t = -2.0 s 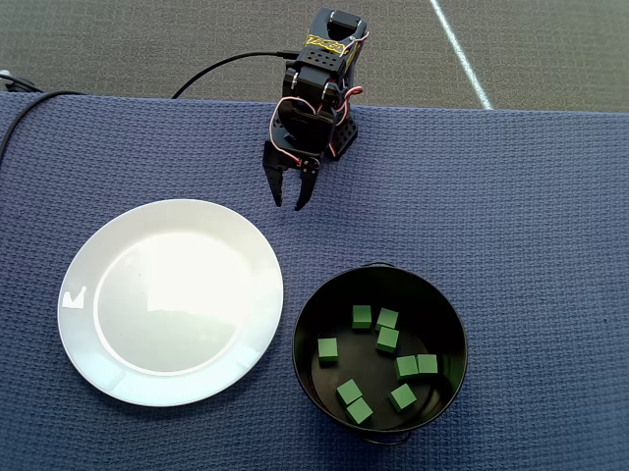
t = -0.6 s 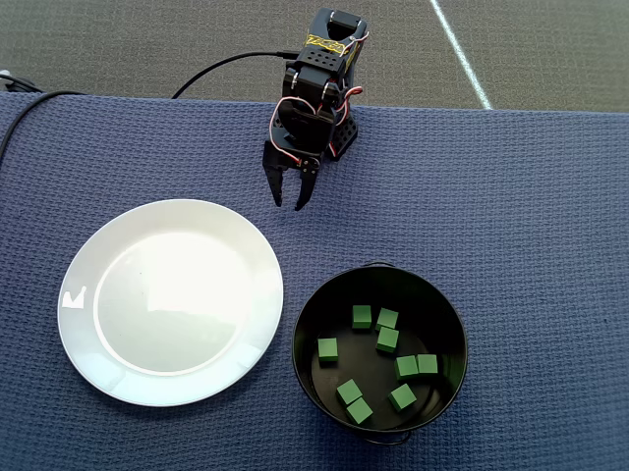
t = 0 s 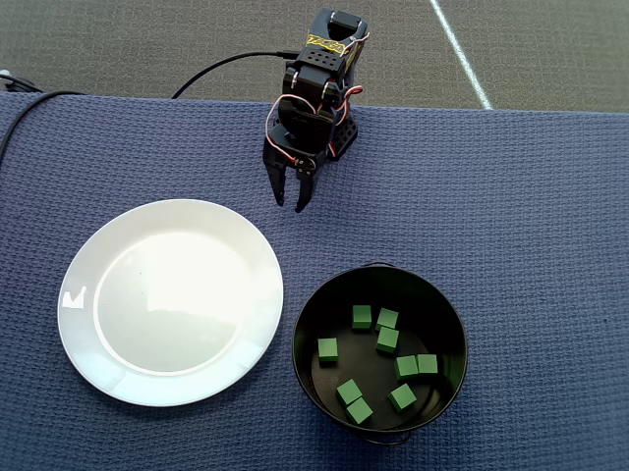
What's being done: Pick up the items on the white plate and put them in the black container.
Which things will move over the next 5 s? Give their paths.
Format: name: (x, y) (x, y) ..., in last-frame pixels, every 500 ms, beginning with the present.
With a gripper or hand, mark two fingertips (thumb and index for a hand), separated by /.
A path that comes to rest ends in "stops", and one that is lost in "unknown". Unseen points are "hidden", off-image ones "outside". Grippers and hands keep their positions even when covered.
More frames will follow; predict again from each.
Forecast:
black bucket: (379, 351) (379, 351) (364, 341) (349, 330) (167, 326) (151, 300) (305, 316) (397, 330) stops
green cube: (427, 365) (427, 365) (414, 353) (402, 340) hidden hidden (230, 261) stops
green cube: (406, 367) (406, 367) (394, 355) (382, 343) hidden hidden hidden (239, 291) stops
green cube: (387, 340) (387, 340) (373, 329) (360, 317) hidden hidden (191, 260) stops
green cube: (387, 320) (387, 320) (373, 309) (359, 298) hidden hidden (184, 238) stops
green cube: (362, 317) (362, 317) (347, 307) (333, 296) hidden hidden (166, 238) stops
green cube: (349, 392) (349, 392) (335, 383) (320, 374) hidden hidden (161, 299) stops
green cube: (402, 397) (402, 397) (390, 386) (379, 374) hidden hidden (194, 344) stops
green cube: (359, 411) (359, 411) (346, 402) (334, 392) hidden hidden (144, 330) stops
green cube: (327, 349) (327, 349) (312, 340) (297, 331) hidden hidden (109, 314) stops
black robot gripper: (281, 205)/(298, 211) (292, 209)/(311, 214) (294, 209)/(314, 213) (295, 209)/(317, 212) (297, 209)/(318, 212) (297, 209)/(318, 212) (297, 209)/(318, 212) (299, 209)/(320, 212) (301, 211)/(321, 214) (287, 210)/(305, 223) (256, 231)/(263, 256)
human hand: outside (20, 120)/(57, 126) (137, 200)/(159, 200) (254, 281)/(262, 274) (129, 261)/(144, 257) (162, 218)/(173, 221) (246, 245)/(263, 250) (90, 204)/(114, 214) outside outside outside

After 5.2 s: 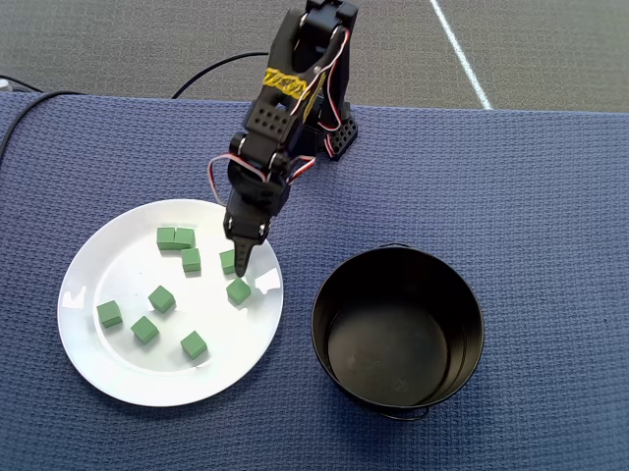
green cube: (230, 261) (230, 262) (228, 262) (222, 265) (222, 265) (223, 261) (245, 268) (346, 315) (388, 323) (421, 330) (421, 330)
black robot gripper: (239, 245)/(240, 276) (243, 251)/(244, 280) (235, 245)/(242, 266) (227, 251)/(231, 280) (222, 254)/(216, 278) (223, 254)/(219, 274) (245, 262)/(248, 279) (320, 305)/(341, 317) (265, 300)/(278, 325) (224, 294)/(233, 329) (233, 284)/(253, 310)

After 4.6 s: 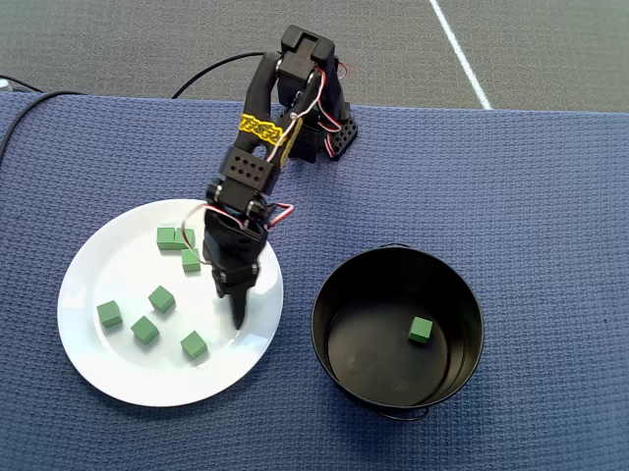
green cube: hidden (242, 293) (239, 289) (250, 278) (309, 294) (401, 328) stops
green cube: (191, 260) (191, 260) (191, 260) (191, 260) (191, 260) (191, 260) (191, 260) (191, 260) (193, 259) (227, 276) (305, 322)
black robot gripper: (227, 291)/(238, 328) (234, 282)/(257, 305) (233, 282)/(246, 300) (245, 270)/(256, 291) (242, 253)/(250, 275) (228, 231)/(234, 253) (191, 243)/(175, 270) (198, 244)/(168, 267) (205, 247)/(172, 264) (235, 270)/(223, 284) (296, 312)/(319, 328)

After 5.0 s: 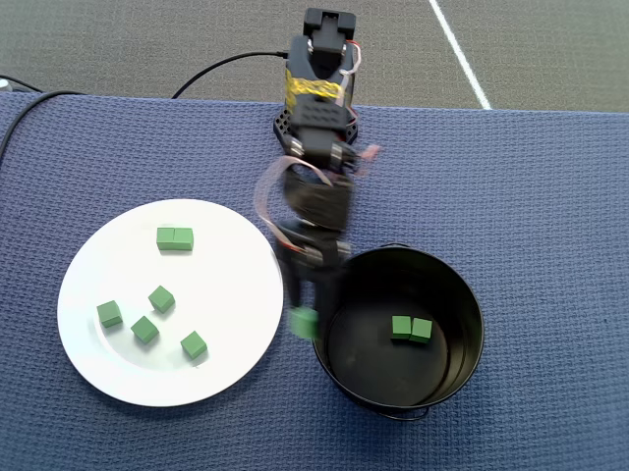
green cube: (305, 322) (395, 362) stops
green cube: (183, 238) (183, 238) (183, 238) (183, 238) (183, 238) (189, 244) (200, 253) (341, 303) (369, 318) stops
green cube: (166, 238) (166, 238) (166, 238) (166, 238) (166, 238) (165, 238) (164, 238) (164, 238) (164, 238) (164, 238) (190, 248)
black robot gripper: (296, 312)/(319, 328) (330, 314)/(360, 339) (204, 234)/(200, 264) (189, 220)/(195, 248) (184, 226)/(187, 254) (189, 234)/(191, 259) (201, 244)/(202, 263) (335, 290)/(353, 303) (263, 209)/(285, 237) (187, 203)/(210, 235) (176, 226)/(197, 256)

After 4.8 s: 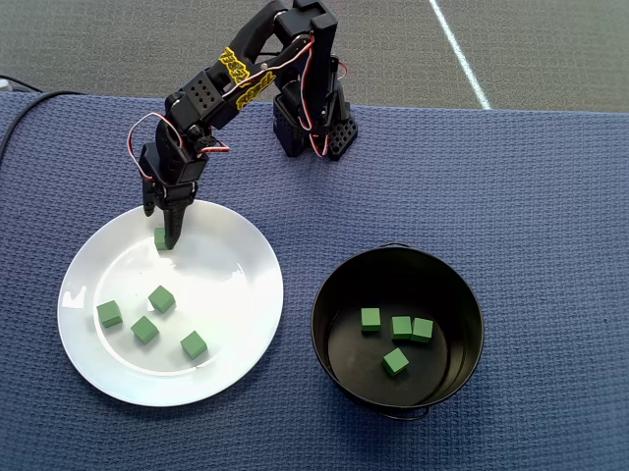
green cube: (164, 238) (230, 262) (295, 286) (361, 309) (364, 317) stops
green cube: (161, 299) (161, 299) (161, 299) (161, 299) (161, 299) (161, 299) (161, 299) (165, 296) (178, 251) (237, 245) (328, 276)
black robot gripper: (148, 215)/(170, 247) (218, 243)/(238, 270) (287, 270)/(306, 293) (356, 298)/(374, 316) (321, 265)/(349, 295) (160, 236)/(112, 260) (169, 273)/(128, 300) (182, 285)/(159, 309) (182, 243)/(182, 260) (171, 215)/(171, 235) (150, 213)/(136, 237)

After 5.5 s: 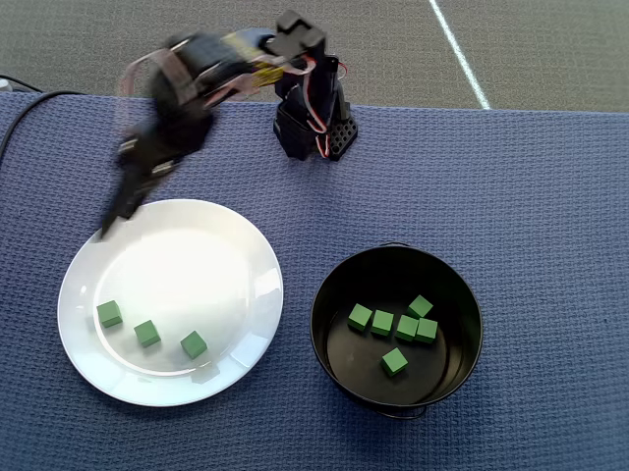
green cube: (194, 344) (194, 344) (194, 344) (194, 344) (197, 342) (200, 339) (200, 339) (200, 339) (201, 336) (215, 314) (249, 267)
black robot gripper: (130, 212)/(101, 238) (192, 292)/(157, 325) (195, 313)/(149, 343) (203, 326)/(173, 355) (200, 324)/(176, 346) (201, 324)/(175, 349) (210, 331)/(189, 358) (206, 331)/(190, 355) (207, 329)/(193, 346) (219, 307)/(209, 322) (246, 257)/(252, 273)

